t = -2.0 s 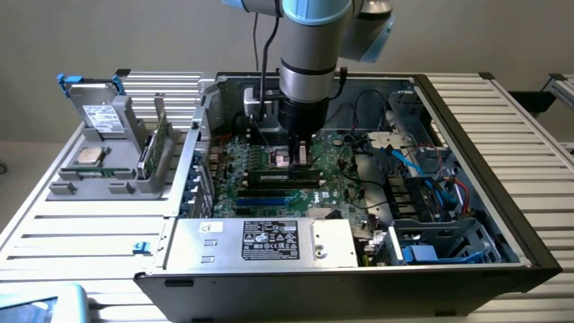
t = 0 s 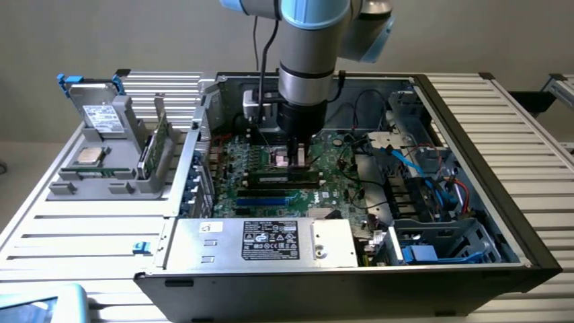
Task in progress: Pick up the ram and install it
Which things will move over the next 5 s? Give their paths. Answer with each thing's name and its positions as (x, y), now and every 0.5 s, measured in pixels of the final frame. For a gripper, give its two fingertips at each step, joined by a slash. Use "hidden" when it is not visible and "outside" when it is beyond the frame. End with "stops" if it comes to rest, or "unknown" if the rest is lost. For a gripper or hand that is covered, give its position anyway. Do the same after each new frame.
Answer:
black robot gripper: (299, 172)/(299, 169) (298, 173)/(298, 169) (298, 173)/(298, 169) (298, 173)/(298, 170) (298, 174)/(298, 170) (298, 174)/(298, 170) (298, 173)/(298, 170) (300, 170)/(300, 167) (304, 165)/(304, 162) (310, 162)/(310, 158) (312, 161)/(312, 157)

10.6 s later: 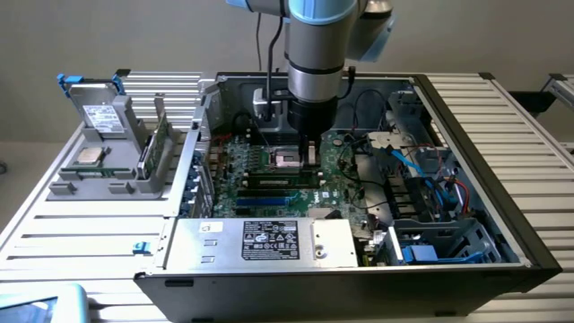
black robot gripper: (309, 173)/(309, 170) (309, 174)/(309, 170) (309, 174)/(309, 170) (306, 171)/(306, 168) (298, 170)/(298, 166) (290, 170)/(290, 166) (281, 170)/(281, 167) stops

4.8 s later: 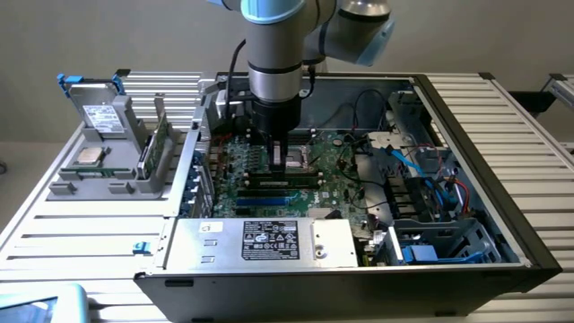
black robot gripper: (277, 174)/(277, 170) (279, 172)/(279, 168) (281, 169)/(281, 165) (284, 166)/(284, 163) stops

